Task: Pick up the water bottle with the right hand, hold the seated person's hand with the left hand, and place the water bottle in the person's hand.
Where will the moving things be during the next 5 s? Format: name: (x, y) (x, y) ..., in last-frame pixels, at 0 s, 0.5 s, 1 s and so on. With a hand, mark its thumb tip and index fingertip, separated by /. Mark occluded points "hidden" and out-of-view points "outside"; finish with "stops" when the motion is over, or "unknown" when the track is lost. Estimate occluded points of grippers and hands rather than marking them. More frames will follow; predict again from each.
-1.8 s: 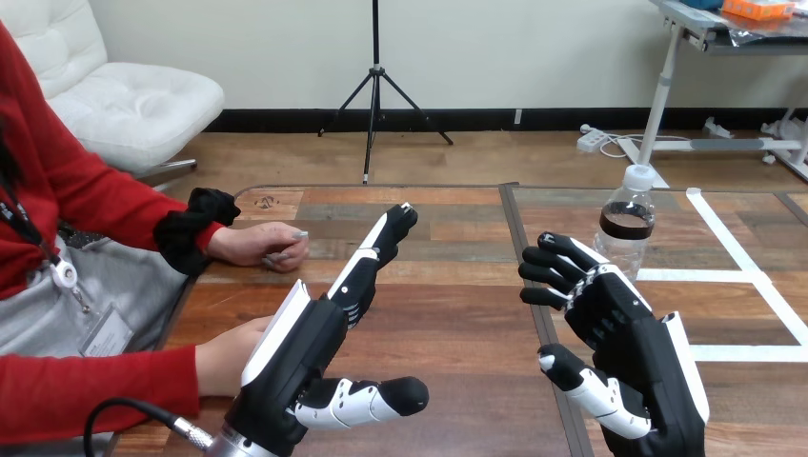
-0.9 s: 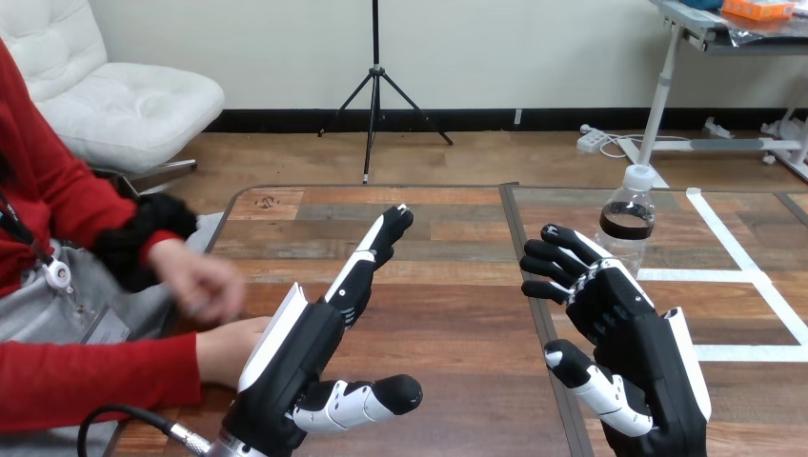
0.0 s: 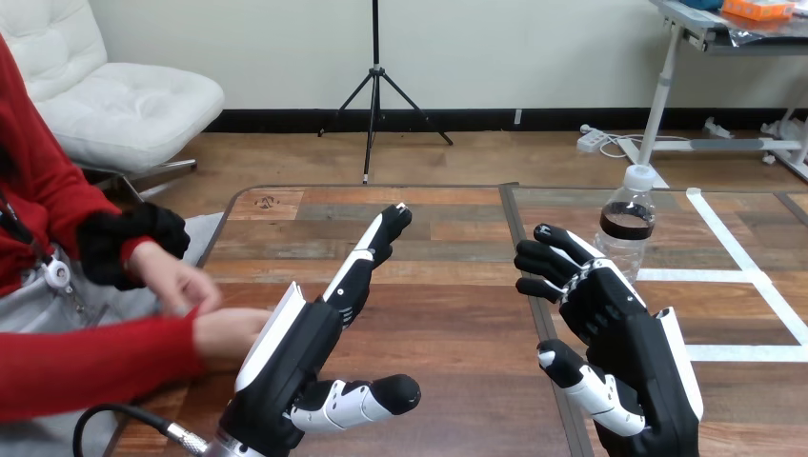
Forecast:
left robot hand: (415, 394)/(405, 208) (414, 391)/(404, 210) (414, 391)/(402, 209) (411, 386)/(397, 208) (409, 380)/(391, 207) (404, 377)/(385, 205) stops
right robot hand: (542, 347)/(538, 231) (542, 346)/(540, 230) (545, 343)/(545, 227) (555, 337)/(566, 217) (564, 331)/(587, 208) (596, 300)/(634, 173) (625, 268)/(683, 143) (623, 263)/(688, 142) (612, 257)/(680, 143) (600, 247)/(668, 142) (593, 233)/(665, 135)
human hand, with black wrist scrunchie on the left: (187, 312)/(202, 311) (235, 273)/(244, 278) (239, 270)/(247, 274) (229, 266)/(239, 271) (220, 263)/(231, 268) (222, 270)/(234, 276) (234, 266)/(263, 265) (299, 226)/(307, 242) (320, 218)/(317, 241) (329, 218)/(319, 244) (330, 218)/(318, 244)
human hand on the right: (285, 314)/(302, 333) (299, 285)/(313, 307) (295, 280)/(310, 301) (284, 276)/(302, 296) (274, 271)/(294, 290) (273, 265)/(292, 289) (287, 268)/(303, 293) (303, 308)/(318, 330) (305, 320)/(316, 342) stops

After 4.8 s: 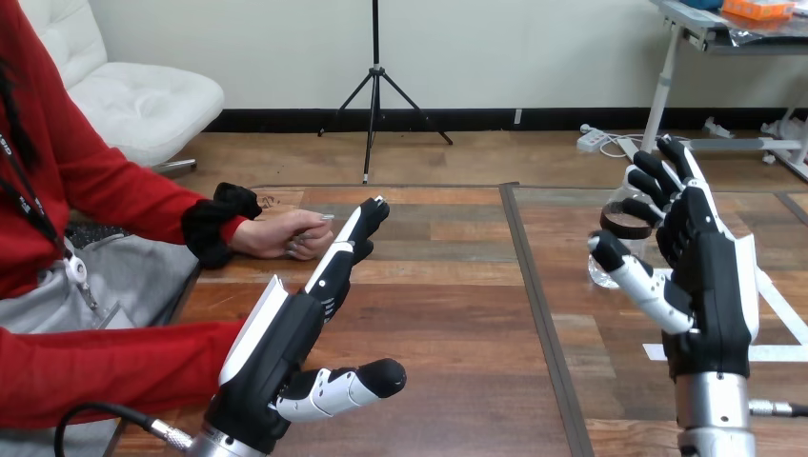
right robot hand: (593, 239)/(662, 139) (593, 225)/(669, 129) (595, 213)/(678, 120) (601, 207)/(690, 112) (607, 194)/(702, 90) (611, 191)/(718, 83) (621, 198)/(739, 106) (626, 201)/(737, 124) (625, 192)/(732, 126) (615, 190)/(713, 139) (607, 193)/(698, 157)

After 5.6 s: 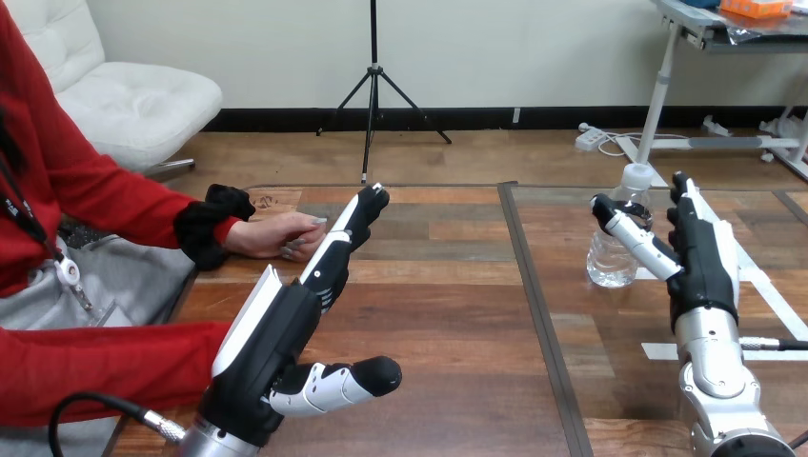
clear water bottle with black band: (624, 230) (624, 230) (624, 230) (624, 230) (624, 230) (624, 230) (624, 230) (624, 230) (619, 228) (612, 226) (605, 226)
left robot hand: (398, 374)/(381, 188) (400, 375)/(383, 187) (402, 378)/(385, 187) (404, 380)/(387, 186) (404, 381)/(387, 186) (401, 387)/(384, 190) (401, 392)/(383, 190) (401, 396)/(383, 187) (395, 399)/(375, 191) stops
right robot hand: (596, 201)/(679, 177) (587, 217)/(670, 194) (582, 234)/(663, 211) (584, 245)/(665, 222) (580, 249)/(664, 225) (578, 252)/(662, 227) (576, 244)/(660, 221) (574, 231)/(658, 210) (571, 218)/(656, 194) (570, 207)/(659, 179) (572, 204)/(653, 171)

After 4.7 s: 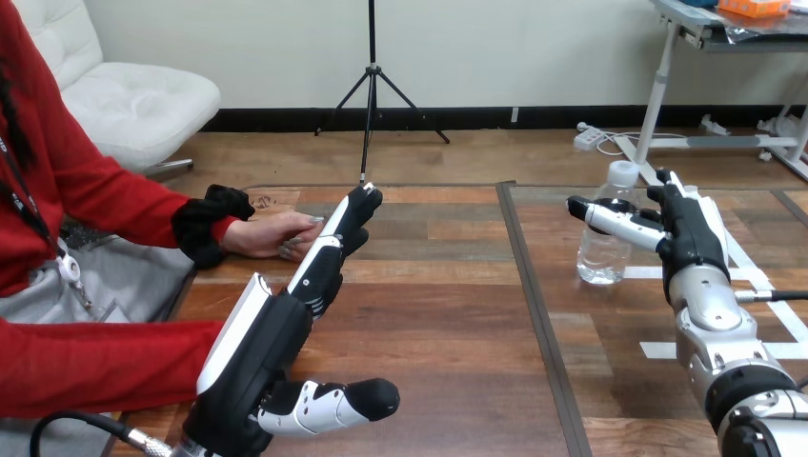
clear water bottle with black band: (610, 226) (601, 226) (587, 227) stops
right robot hand: (571, 203)/(660, 173) (573, 205)/(649, 169) (574, 206)/(622, 183) (570, 207)/(607, 194) (573, 206)/(608, 195) (565, 213)/(597, 199) (550, 216)/(571, 198) (533, 200)/(566, 170) (528, 209)/(560, 175) (534, 279)/(564, 248) (543, 339)/(571, 307)

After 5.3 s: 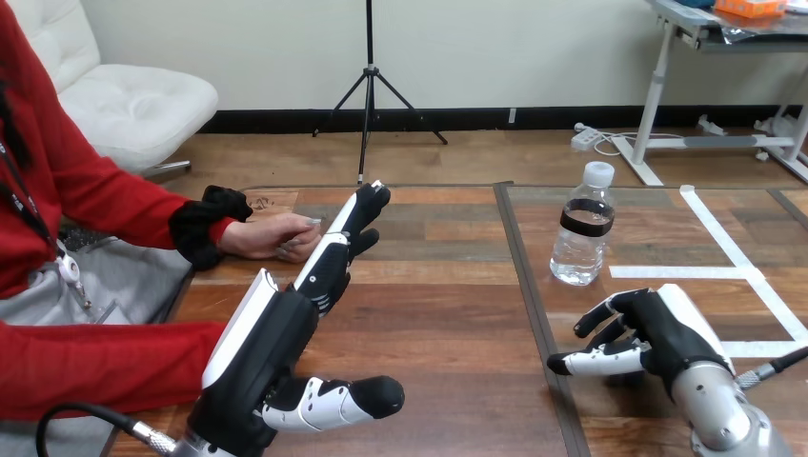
left robot hand: (400, 395)/(381, 186) (399, 395)/(383, 193) (396, 390)/(380, 199) (400, 375)/(384, 188) (405, 360)/(389, 169) (408, 360)/(391, 169) (410, 361)/(392, 168) (411, 364)/(394, 170) (412, 368)/(393, 178) (415, 374)/(396, 182) (421, 384)/(403, 187)
right robot hand: (550, 364)/(577, 331) (554, 338)/(585, 298) (559, 259)/(605, 212) (571, 163)/(622, 90) (566, 83)/(638, 0) (556, 82)/(625, 0) (547, 81)/(612, 0) (539, 94)/(597, 5) (541, 123)/(599, 45) (549, 152)/(609, 79) (556, 176)/(617, 106)
human hand on the right: (297, 321)/(302, 343) (297, 321)/(302, 343) (297, 321)/(302, 343) (297, 321)/(302, 343) (297, 321)/(302, 343) (298, 320)/(303, 342) (300, 318)/(305, 340) (302, 316)/(309, 338) (308, 314)/(315, 336) (312, 311)/(321, 335) (315, 309)/(326, 333)

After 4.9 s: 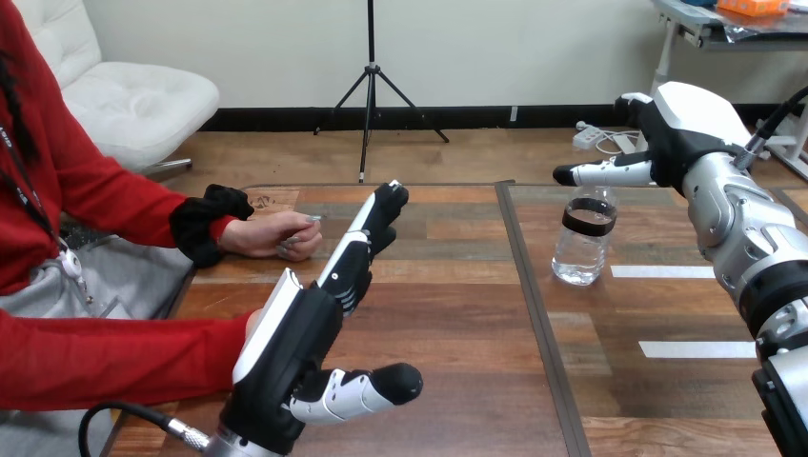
clear water bottle with black band: (587, 227) (587, 227) (587, 227) (587, 229) (587, 234) (587, 236) (586, 240) (581, 250) (590, 276) (595, 293) (598, 304)
left robot hand: (418, 380)/(399, 186) (426, 392)/(410, 190) (424, 395)/(409, 191) (425, 398)/(407, 194) (422, 399)/(407, 196) (423, 401)/(408, 192) (428, 404)/(410, 196) (428, 404)/(410, 196) (427, 398)/(410, 188) (428, 393)/(410, 185) (430, 390)/(409, 184)
right robot hand: (555, 174)/(617, 104) (555, 186)/(612, 118) (549, 198)/(598, 134) (553, 201)/(592, 142) (563, 210)/(590, 151) (569, 216)/(590, 163) (569, 217)/(590, 170) (563, 222)/(581, 177) (551, 256)/(564, 216) (549, 275)/(557, 236) (554, 283)/(558, 244)

